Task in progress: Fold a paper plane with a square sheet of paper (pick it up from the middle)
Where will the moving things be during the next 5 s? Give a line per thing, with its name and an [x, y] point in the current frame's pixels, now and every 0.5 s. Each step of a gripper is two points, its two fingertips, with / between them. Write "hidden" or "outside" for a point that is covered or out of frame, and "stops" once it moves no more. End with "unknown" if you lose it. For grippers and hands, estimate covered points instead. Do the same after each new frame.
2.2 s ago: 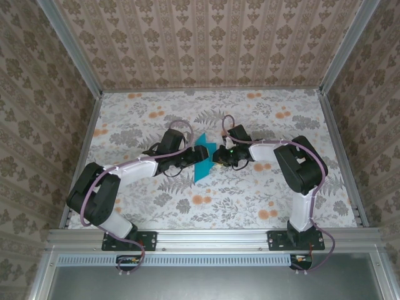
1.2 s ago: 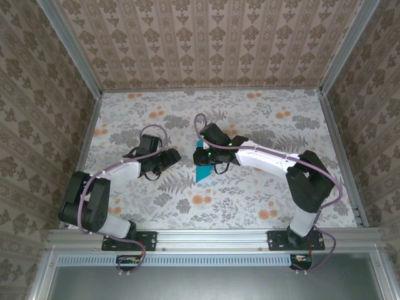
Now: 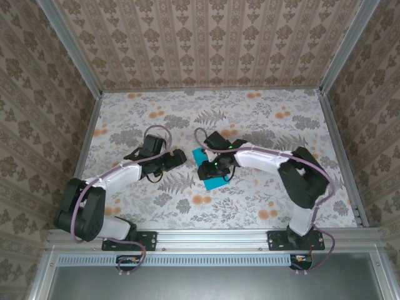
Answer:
robot's left gripper: [166, 168]/[183, 159] [199, 160]/[206, 157] [202, 162]/[208, 159] [202, 162]/[208, 159] [202, 164]/[208, 161] [203, 164]/[208, 162] [203, 162]/[208, 160] [200, 158]/[204, 157] stops
robot's right gripper: [201, 178]/[210, 176] [223, 164]/[237, 168] [222, 170]/[231, 174] [221, 176]/[227, 179] [223, 179]/[226, 181] [224, 178]/[227, 180] [224, 178]/[224, 178] [222, 179]/[223, 179] [214, 171]/[214, 171] [208, 166]/[208, 167] [208, 167]/[209, 167]

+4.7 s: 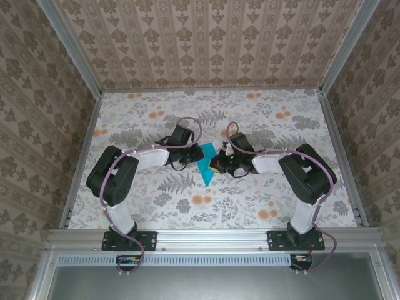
robot's left gripper: [199, 156]/[201, 156] [200, 161]/[201, 161] [201, 160]/[201, 160] [201, 160]/[202, 160] [201, 160]/[202, 160] [202, 160]/[202, 160] [202, 160]/[202, 160] [202, 160]/[202, 160] [202, 160]/[202, 160] [200, 160]/[202, 159] [190, 157]/[195, 155]

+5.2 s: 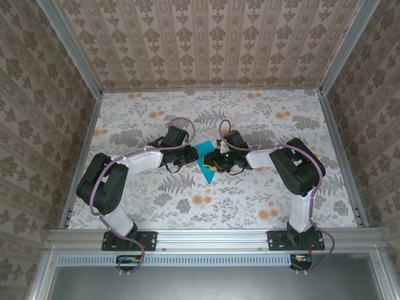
robot's left gripper: [192, 158]/[196, 157] [199, 162]/[200, 162] [203, 164]/[203, 164] stops
robot's right gripper: [203, 164]/[207, 167] [207, 167]/[207, 167] [207, 167]/[208, 167] [207, 167]/[207, 167] [213, 160]/[213, 160] [213, 164]/[213, 164] [214, 167]/[215, 167] [213, 166]/[213, 166] [216, 162]/[216, 162] [214, 162]/[214, 162] [226, 157]/[226, 157]

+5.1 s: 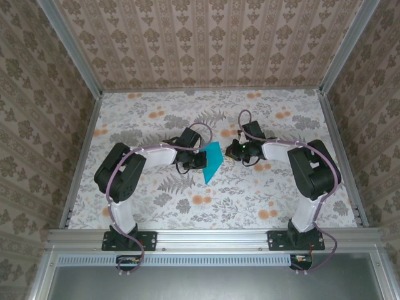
robot's left gripper: [203, 165]/[204, 165] [204, 165]/[204, 165] [204, 162]/[205, 162] [210, 170]/[210, 170] [211, 172]/[212, 172] [211, 177]/[212, 176] [210, 178]/[211, 178] [206, 182]/[207, 182] [209, 177]/[209, 177] [207, 181]/[207, 180] [207, 181]/[207, 181]
robot's right gripper: [225, 155]/[226, 155] [214, 163]/[214, 163] [215, 163]/[215, 163] [215, 163]/[215, 163] [215, 163]/[215, 163] [215, 163]/[215, 163] [215, 163]/[215, 163] [215, 163]/[215, 163] [217, 165]/[217, 166] [217, 167]/[217, 167] [210, 174]/[211, 174]

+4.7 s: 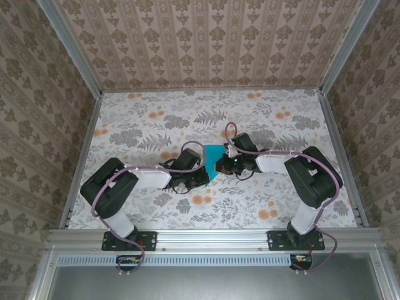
robot's left gripper: [207, 181]/[207, 181] [207, 181]/[207, 181] [206, 181]/[206, 181] [201, 174]/[206, 172] [206, 169]/[211, 168] [203, 169]/[204, 169] stops
robot's right gripper: [214, 170]/[215, 170] [211, 175]/[211, 175] [224, 164]/[224, 164] [229, 152]/[233, 154] [228, 155]/[237, 161] [226, 156]/[235, 162] [221, 162]/[229, 168] [220, 165]/[226, 169] stops

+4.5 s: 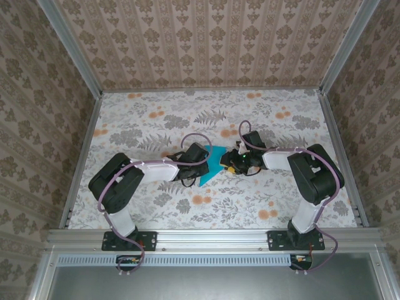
teal sheet of paper: [212, 162] [212, 162] [212, 162] [212, 161] [214, 158] [215, 156] [218, 155] [222, 156] [222, 161] stops
robot's left gripper: [202, 169]/[203, 169] [202, 169]/[203, 169] [202, 169]/[203, 169] [202, 169]/[203, 169] [202, 169]/[204, 169] [193, 161]/[203, 158] [186, 153]/[203, 152] [188, 149]/[206, 151] [200, 157]/[215, 165] [210, 162]/[221, 171] [215, 166]/[219, 170]
robot's right gripper: [220, 164]/[225, 168] [220, 164]/[225, 168] [220, 163]/[225, 167] [219, 163]/[223, 167] [217, 164]/[220, 166] [220, 161]/[221, 161] [229, 151]/[229, 151] [229, 147]/[229, 147] [224, 158]/[225, 158] [228, 160]/[228, 160] [227, 161]/[228, 162]

